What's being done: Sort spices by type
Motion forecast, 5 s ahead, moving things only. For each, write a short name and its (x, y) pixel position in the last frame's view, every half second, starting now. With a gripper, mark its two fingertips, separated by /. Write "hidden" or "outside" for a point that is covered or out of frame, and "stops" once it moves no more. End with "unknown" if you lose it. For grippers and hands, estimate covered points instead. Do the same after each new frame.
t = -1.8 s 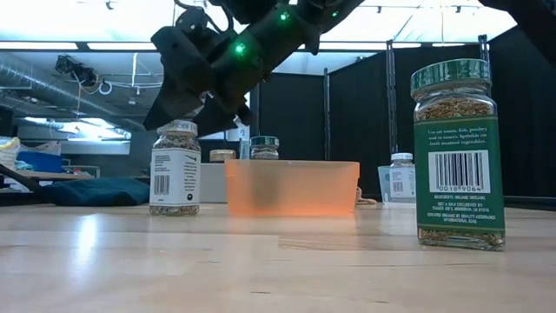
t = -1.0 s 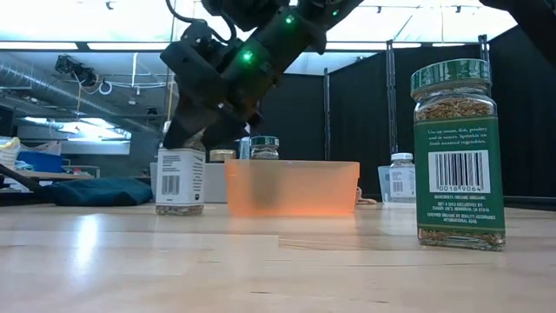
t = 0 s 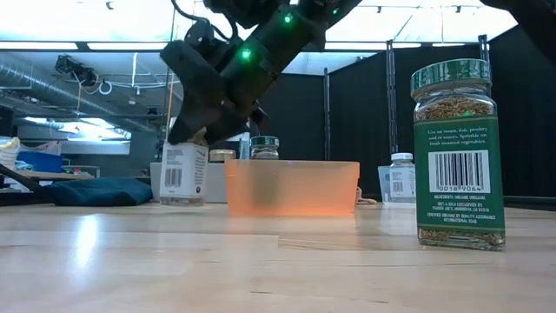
white-capped spice jar with white label: (184, 162) (184, 116) (184, 70) (204, 40) (238, 23) (278, 11) (318, 7) (364, 6) (411, 20) (441, 57) hidden
robot's right gripper: (172, 135)/(192, 143) (163, 88)/(183, 101) (172, 44)/(191, 58) (194, 7)/(209, 22) (231, 1)/(242, 15) outside/(281, 2) outside outside (403, 3)/(408, 11) (436, 57)/(450, 60) (438, 102)/(459, 102)

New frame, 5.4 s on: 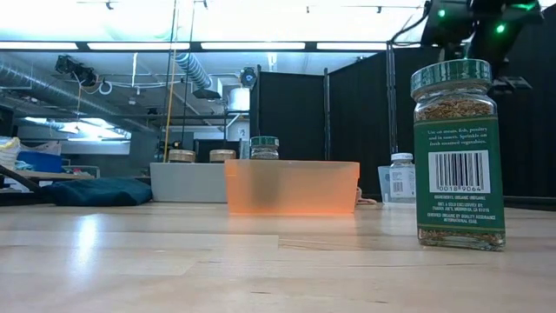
robot's right gripper: (442, 125)/(465, 127) (441, 139)/(464, 141) (434, 142)/(453, 142) (440, 156)/(461, 156) (442, 162)/(463, 162) (442, 162)/(463, 162) (442, 162)/(464, 163) (435, 170)/(457, 171) (433, 175)/(459, 176) (429, 169)/(455, 171) (426, 156)/(453, 159)

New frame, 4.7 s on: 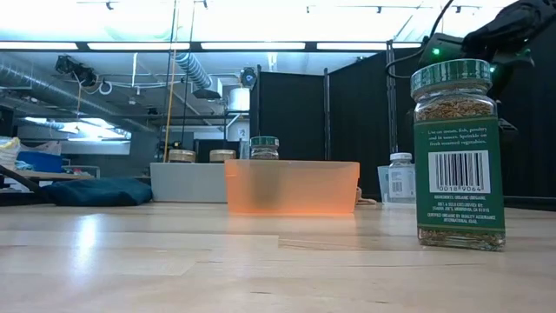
robot's right gripper: (428, 164)/(454, 167) (421, 144)/(446, 147) (381, 90)/(396, 101) outside/(372, 6) outside outside outside/(414, 33) (441, 23)/(425, 75) (446, 20)/(424, 87) (431, 44)/(414, 94) (431, 44)/(414, 94)

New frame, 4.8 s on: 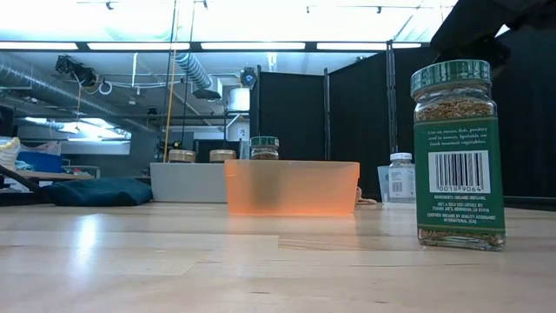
green-capped oregano jar with green label: (458, 156) (458, 177) (458, 196) (460, 203) stops
robot's right gripper: (431, 44)/(414, 94) (431, 56)/(413, 105) (437, 83)/(417, 119) (461, 77)/(440, 118) (454, 122)/(456, 146) (515, 105)/(447, 125) (456, 152)/(406, 148) (405, 99)/(360, 92) (398, 122)/(340, 97) (502, 118)/(397, 106) (523, 189)/(420, 171)

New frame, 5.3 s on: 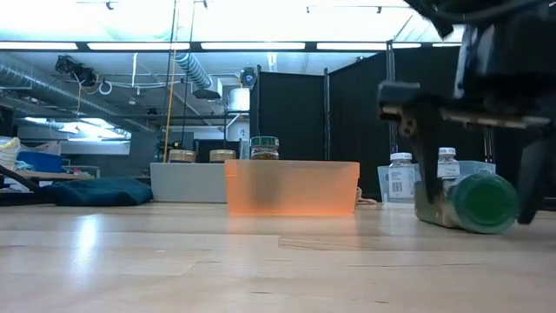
green-capped oregano jar with green label: (466, 203) (452, 198) (439, 194) (429, 188) (418, 181) (386, 161) (335, 107) (280, 44) (277, 31) (277, 23) (300, 61)
robot's left gripper: outside outside outside (165, 17)/(172, 12) (147, 62)/(155, 45) (136, 78)/(137, 50) (127, 97)/(120, 62) (130, 81)/(124, 43) outside outside (104, 5)/outside
robot's right gripper: (527, 224)/(428, 203) (489, 232)/(431, 216) (448, 222)/(400, 204) (414, 207)/(382, 194) (390, 191)/(366, 182) (355, 164)/(338, 162) (267, 54)/(273, 76) (249, 14)/(264, 38) outside/(262, 21) outside/(262, 18) (271, 45)/(284, 73)

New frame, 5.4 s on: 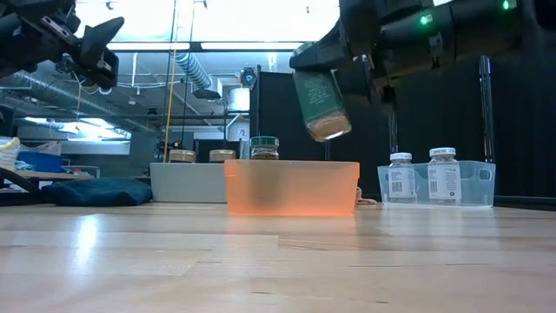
green-capped oregano jar with green label: (319, 92) (313, 120) (307, 147) (307, 155) (306, 160) (300, 178) (291, 199) (286, 200) stops
robot's left gripper: (121, 18)/outside (127, 22)/outside (125, 48)/(96, 17) (136, 65)/(113, 44) (136, 65)/(113, 43) (136, 65)/(113, 44) (136, 67)/(113, 45) (134, 76)/(113, 53) stops
robot's right gripper: (292, 66)/(306, 85) (285, 90)/(298, 110) (282, 115)/(296, 134) (280, 134)/(294, 153) (277, 142)/(293, 159) (278, 161)/(293, 169) (279, 164)/(298, 174) (269, 222)/(290, 219) (258, 214)/(280, 220) (298, 170)/(312, 176) (271, 111)/(273, 127)

